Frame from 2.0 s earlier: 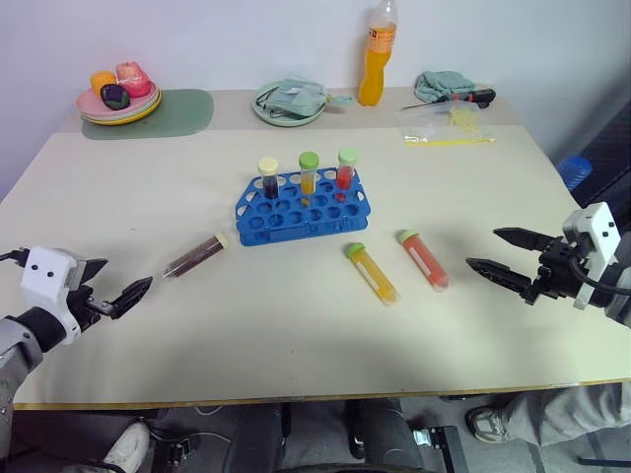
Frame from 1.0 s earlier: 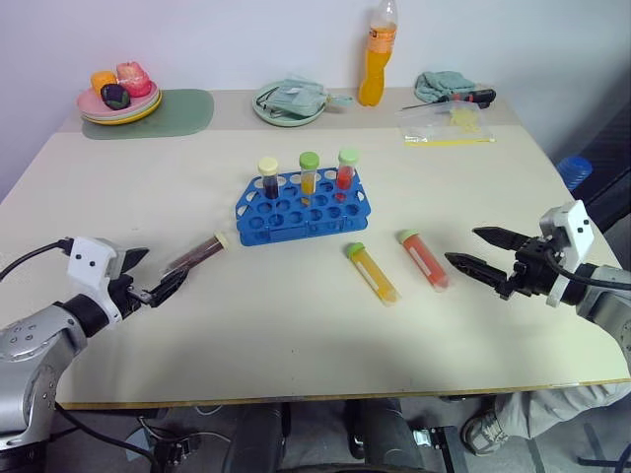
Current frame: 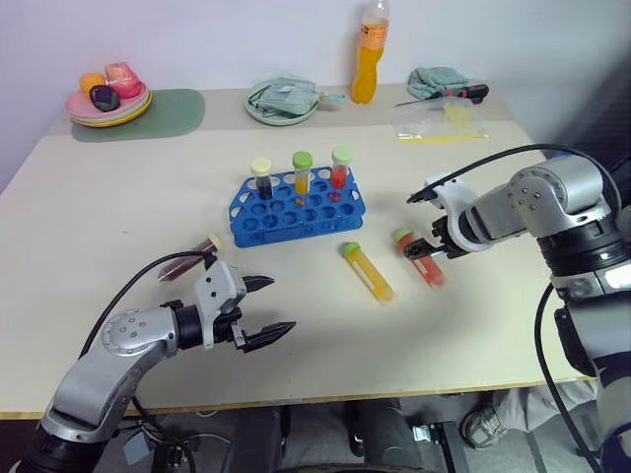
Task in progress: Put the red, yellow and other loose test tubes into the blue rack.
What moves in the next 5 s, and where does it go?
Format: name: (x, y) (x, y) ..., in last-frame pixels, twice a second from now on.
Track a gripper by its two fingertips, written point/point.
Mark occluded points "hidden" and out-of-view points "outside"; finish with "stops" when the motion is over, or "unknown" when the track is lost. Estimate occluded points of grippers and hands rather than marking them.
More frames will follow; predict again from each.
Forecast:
red test tube with light green cap: (420, 258) (414, 249) (349, 169) (340, 184) (341, 182) (341, 182) (343, 182) (346, 182) (347, 185) (347, 187) (349, 195)
left gripper: (275, 281)/(297, 322) (273, 281)/(296, 322) (241, 254)/(271, 285) (243, 241)/(273, 273) (244, 244)/(274, 275) (244, 243)/(275, 274) (244, 245)/(274, 276) stops
right gripper: (406, 254)/(432, 245) (406, 251)/(422, 242) (336, 170)/(359, 163) (331, 182)/(351, 176) (333, 180)/(353, 175) (329, 182)/(364, 169) (329, 183)/(364, 170) (334, 178)/(360, 172) (336, 178)/(359, 174) (337, 178)/(359, 175) (336, 187)/(361, 183)

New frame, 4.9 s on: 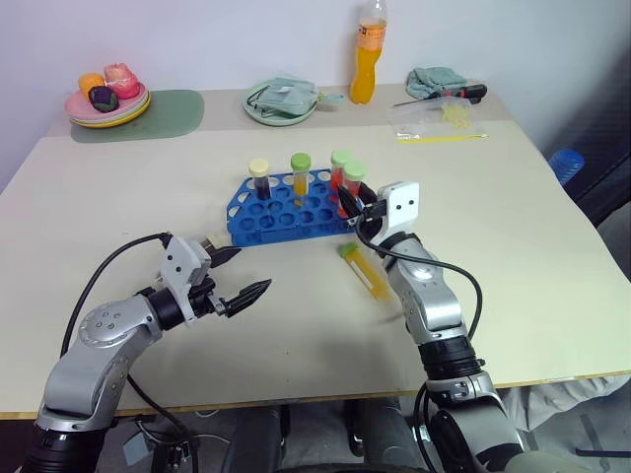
yellow test tube with green cap: (365, 273) (365, 273) (365, 273) (368, 271) (372, 269) (345, 231) (322, 211) (300, 191) (306, 200) (312, 210) (308, 210)
left gripper: (242, 248)/(272, 279) (244, 249)/(274, 280) (233, 256)/(260, 288) (255, 262)/(281, 298) (278, 267)/(303, 308) (261, 258)/(288, 296) (250, 254)/(280, 287) (240, 249)/(272, 279) (222, 241)/(256, 268) (201, 229)/(236, 254) (191, 237)/(211, 254)
right gripper: (338, 185)/(361, 182) (329, 196)/(364, 186) (376, 245)/(408, 223) (368, 255)/(393, 239) (361, 265)/(379, 256) (333, 228)/(351, 220) (310, 207)/(329, 199) (288, 185)/(308, 177) (286, 194)/(311, 173) (283, 206)/(314, 169) (301, 273)/(319, 223)

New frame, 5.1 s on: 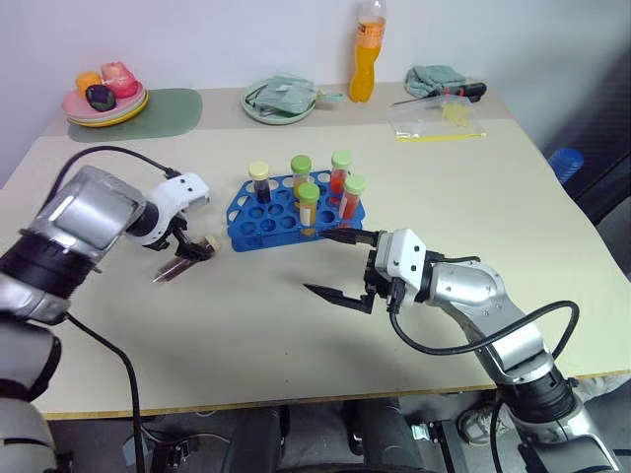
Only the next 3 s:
dark brown test tube with cream cap: (187, 259) (180, 253) (185, 141) (273, 187) (274, 194) (275, 200) (277, 207)
left gripper: (193, 241)/(210, 255) (179, 246)/(191, 257) (177, 133)/(202, 137) (262, 173)/(286, 176) (262, 181)/(286, 185) (264, 190)/(288, 194) (265, 199)/(290, 203)
right gripper: (303, 285)/(318, 233) (307, 282)/(323, 233) (328, 268)/(351, 228) (338, 255)/(366, 224) stops

